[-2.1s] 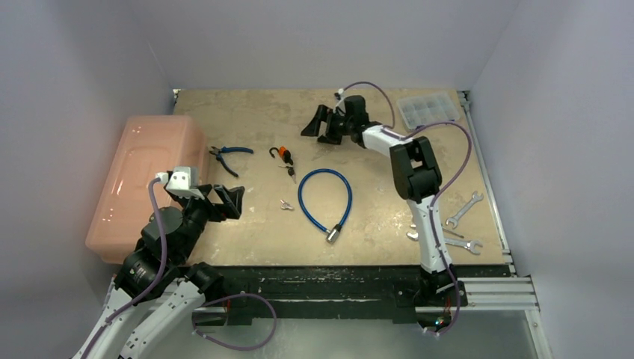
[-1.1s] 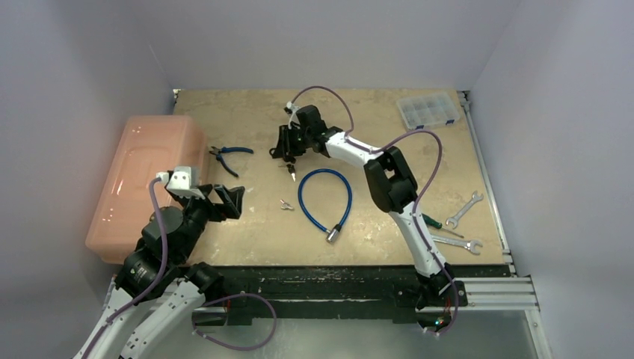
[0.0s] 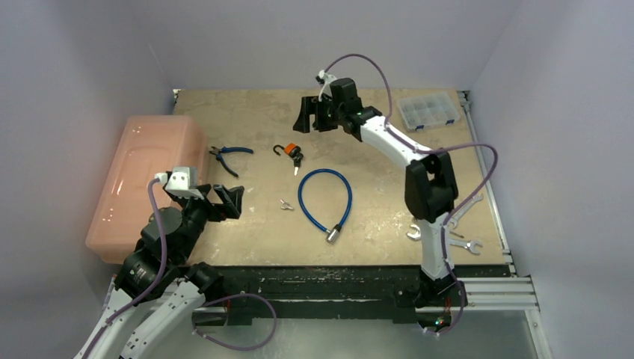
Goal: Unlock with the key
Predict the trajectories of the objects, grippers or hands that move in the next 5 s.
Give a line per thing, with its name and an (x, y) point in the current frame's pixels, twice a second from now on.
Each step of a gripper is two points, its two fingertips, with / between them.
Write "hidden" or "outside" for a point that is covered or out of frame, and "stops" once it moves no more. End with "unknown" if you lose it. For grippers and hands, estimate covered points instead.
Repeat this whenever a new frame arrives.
blue cable lock: (325, 203) (325, 203) (325, 203) (325, 203) (325, 203) (326, 202) (328, 200) (339, 183) (333, 178) stops
robot's right gripper: (294, 128)/(313, 126) (323, 176)/(350, 179) (330, 203)/(357, 214) (319, 220)/(344, 230) (321, 224)/(344, 234) (327, 220)/(349, 231) (340, 224)/(347, 228) (352, 203)/(359, 207) (334, 189)/(358, 197) (302, 183)/(325, 176) (276, 206)/(293, 195)

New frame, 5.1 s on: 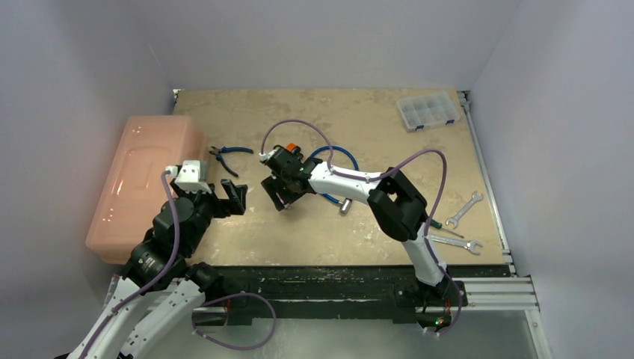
small silver keys: (286, 205) (286, 205) (284, 207) (289, 204) (297, 197) (330, 180) (347, 183) (346, 185) stops
robot's left gripper: (213, 184)/(245, 185) (213, 184)/(245, 185) (213, 184)/(245, 185) (219, 185)/(250, 185) (248, 182)/(272, 183) (266, 172)/(288, 174) (304, 177)/(322, 187) (331, 182)/(341, 196) (339, 188)/(346, 199) (342, 188)/(346, 195) (345, 187)/(346, 188)
robot's right gripper: (278, 206)/(293, 196) (283, 207)/(290, 201) (281, 202)/(282, 201) (283, 203)/(284, 203) (299, 190)/(300, 190) (333, 172)/(333, 172) (351, 178)/(351, 178) (351, 182)/(351, 182) stops

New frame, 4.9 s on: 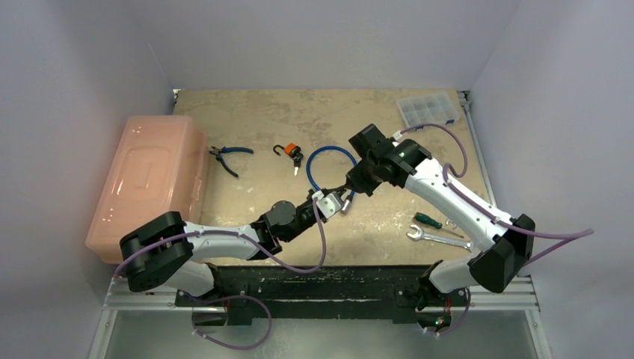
small silver keys: (345, 189) (344, 193) (343, 196) (338, 201) (327, 212) (326, 216) (326, 218) (325, 215) (321, 213) stops
robot's left gripper: (345, 187)/(346, 189) (342, 186)/(343, 187) (343, 193)/(344, 194) (337, 196)/(338, 197) (325, 207)/(326, 208) (326, 212)/(326, 213) (325, 210)/(325, 212) (323, 208)/(323, 209) stops
robot's right gripper: (349, 185)/(349, 185) (334, 166)/(356, 188) (347, 154)/(374, 157) (349, 192)/(370, 173) (332, 218)/(335, 195) (325, 223)/(324, 207) (322, 230)/(320, 213) (319, 225)/(318, 211) (319, 216)/(319, 211) stops

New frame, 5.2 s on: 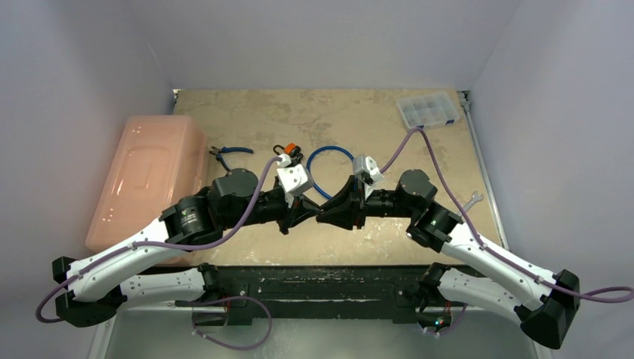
blue cable lock: (333, 178) (333, 178) (333, 178) (333, 178) (333, 178) (333, 178) (333, 178) (333, 178) (328, 180) (320, 184) (306, 189)
small silver keys: (320, 215) (321, 214) (320, 213) (319, 212) (323, 202) (355, 185) (388, 180) (403, 180) (403, 182) (402, 183) (398, 184)
robot's left gripper: (319, 208)/(320, 209) (319, 208)/(320, 209) (318, 207)/(319, 208) (317, 206)/(320, 211) (306, 187)/(326, 217) (308, 184)/(331, 208) (322, 187)/(343, 203) (345, 186)/(362, 198) (342, 195)/(353, 203) (343, 198)/(348, 201) (327, 212)/(333, 213)
robot's right gripper: (316, 218)/(317, 211) (316, 221)/(316, 210) (316, 219)/(316, 211) (316, 217)/(316, 214) (320, 206)/(321, 204) (353, 189)/(355, 188) (393, 178)/(395, 178) (402, 180)/(404, 181) stops

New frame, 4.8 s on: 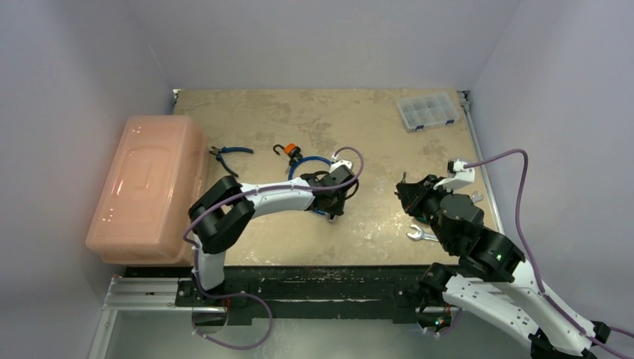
blue cable lock: (314, 186) (289, 194) (287, 191) (287, 187) stops
small silver keys: (401, 183) (391, 185) (355, 217) (332, 223) (326, 222) (321, 220) stops
robot's left gripper: (333, 208)/(338, 209) (313, 210)/(319, 209) (314, 202)/(320, 200) (314, 196)/(319, 193) stops
robot's right gripper: (398, 183)/(401, 184) (390, 186)/(392, 186) (354, 215)/(356, 215) (332, 224)/(333, 224) (320, 224)/(322, 224) (320, 223)/(322, 223) (320, 221)/(321, 221) stops

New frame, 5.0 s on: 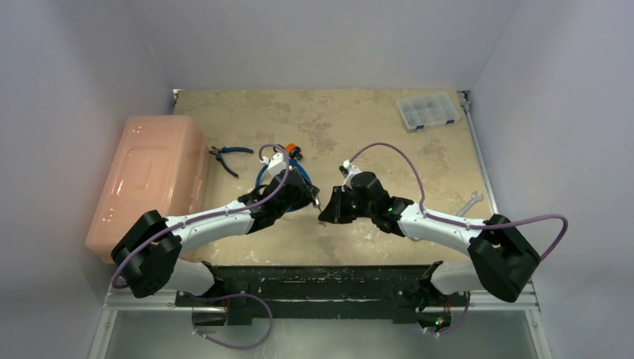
robot's right gripper: (320, 216)/(321, 216) (318, 216)/(320, 216) (318, 215)/(319, 214) (317, 214)/(319, 214) (317, 213)/(319, 213) (315, 211)/(317, 211) (314, 207)/(315, 207) (308, 204)/(318, 201) (316, 205)/(328, 201) (318, 207)/(323, 205) (319, 206)/(319, 205)

